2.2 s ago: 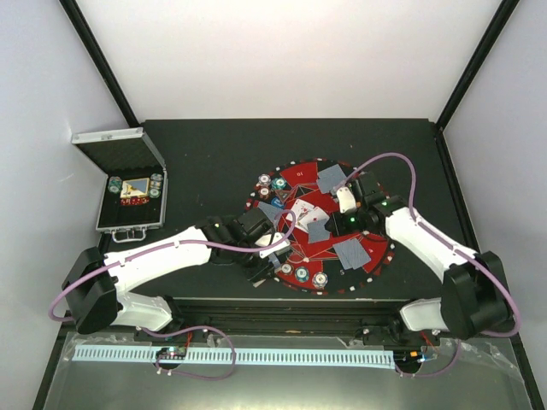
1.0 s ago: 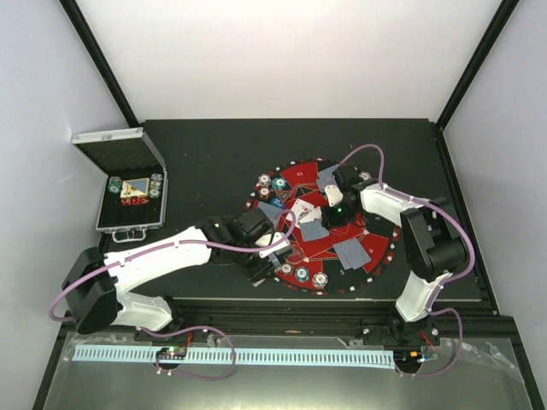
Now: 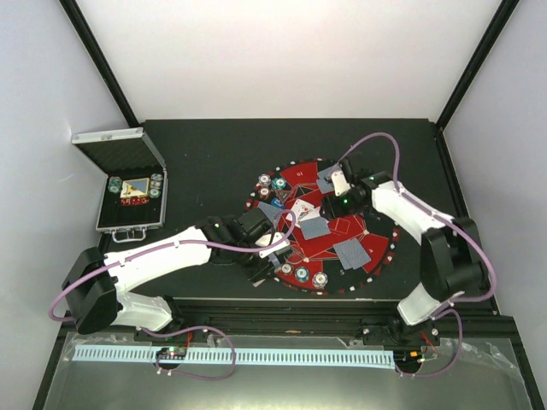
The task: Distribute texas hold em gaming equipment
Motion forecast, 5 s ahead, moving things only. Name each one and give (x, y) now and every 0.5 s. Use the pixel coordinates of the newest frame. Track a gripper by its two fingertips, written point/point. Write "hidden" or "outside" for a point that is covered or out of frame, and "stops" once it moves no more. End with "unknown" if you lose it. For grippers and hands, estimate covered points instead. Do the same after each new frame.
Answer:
blue-backed playing card: (269, 259) (269, 259) (269, 259) (269, 259) (269, 259) (270, 258) (272, 257) (275, 257) (277, 256) (287, 252) (301, 242)
right gripper: (320, 208)/(325, 220) (301, 231)/(310, 241) (287, 245)/(294, 255) (282, 248)/(288, 257) (279, 252)/(285, 260) (278, 255)/(284, 262) (279, 255)/(283, 260) (281, 254)/(284, 259) (284, 253)/(287, 257) (295, 246)/(297, 250) (309, 235)/(311, 239)

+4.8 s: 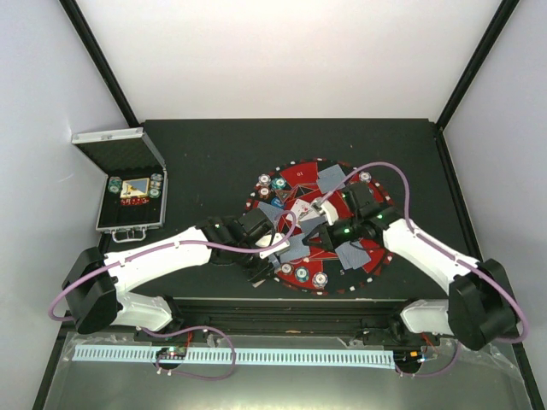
blue-backed playing card: (295, 248) (313, 230) (315, 231) (315, 230) (315, 230) (315, 234) stops
deck of blue-backed cards: (268, 260) (268, 260) (268, 260) (268, 260) (268, 260) (268, 260) (251, 254) (229, 248) (226, 256) stops
left gripper: (270, 273)/(285, 255) (270, 273)/(285, 255) (270, 273)/(285, 255) (270, 273)/(285, 255) (270, 273)/(285, 255) (270, 273)/(285, 255) (246, 260)/(264, 252) (218, 245)/(240, 249) (215, 252)/(237, 255) (215, 249)/(240, 253) (218, 211)/(235, 219)
right gripper: (303, 240)/(305, 243) (321, 226)/(323, 229) (322, 226)/(325, 229) (323, 228)/(326, 232) (325, 228)/(328, 232) (324, 226)/(328, 231) (331, 212)/(336, 222) (342, 197)/(347, 212) (344, 201)/(350, 217) (343, 200)/(349, 217) (348, 187)/(350, 203)

